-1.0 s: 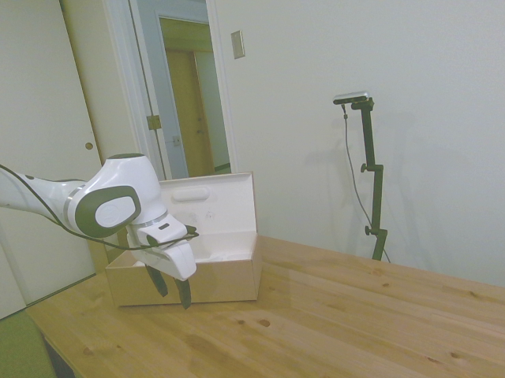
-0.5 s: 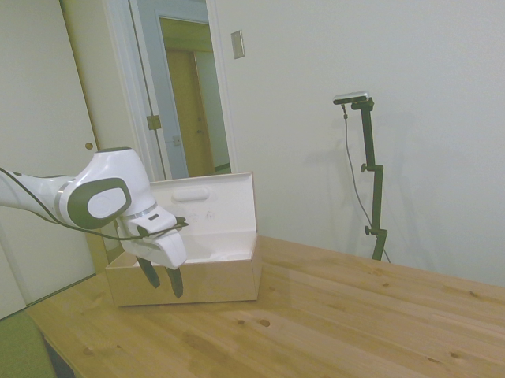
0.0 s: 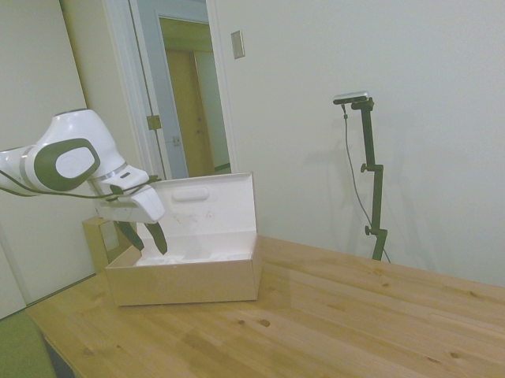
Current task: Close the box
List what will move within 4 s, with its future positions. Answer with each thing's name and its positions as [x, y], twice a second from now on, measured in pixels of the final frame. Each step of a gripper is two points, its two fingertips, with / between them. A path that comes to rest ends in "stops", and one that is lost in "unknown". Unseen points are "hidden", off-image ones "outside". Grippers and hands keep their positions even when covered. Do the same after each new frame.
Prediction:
brown cardboard shoe box: [189, 246] [189, 246] [189, 246] [189, 246] [189, 246] [189, 246] [189, 246] [189, 245] [185, 270]
gripper: [164, 254]/[143, 251] [161, 212]/[139, 215] [167, 182]/[145, 188] [176, 166]/[154, 175] [184, 165]/[163, 174] [195, 161]/[173, 170] [205, 169]/[184, 177] [211, 180]/[190, 187] [200, 197]/[179, 203]

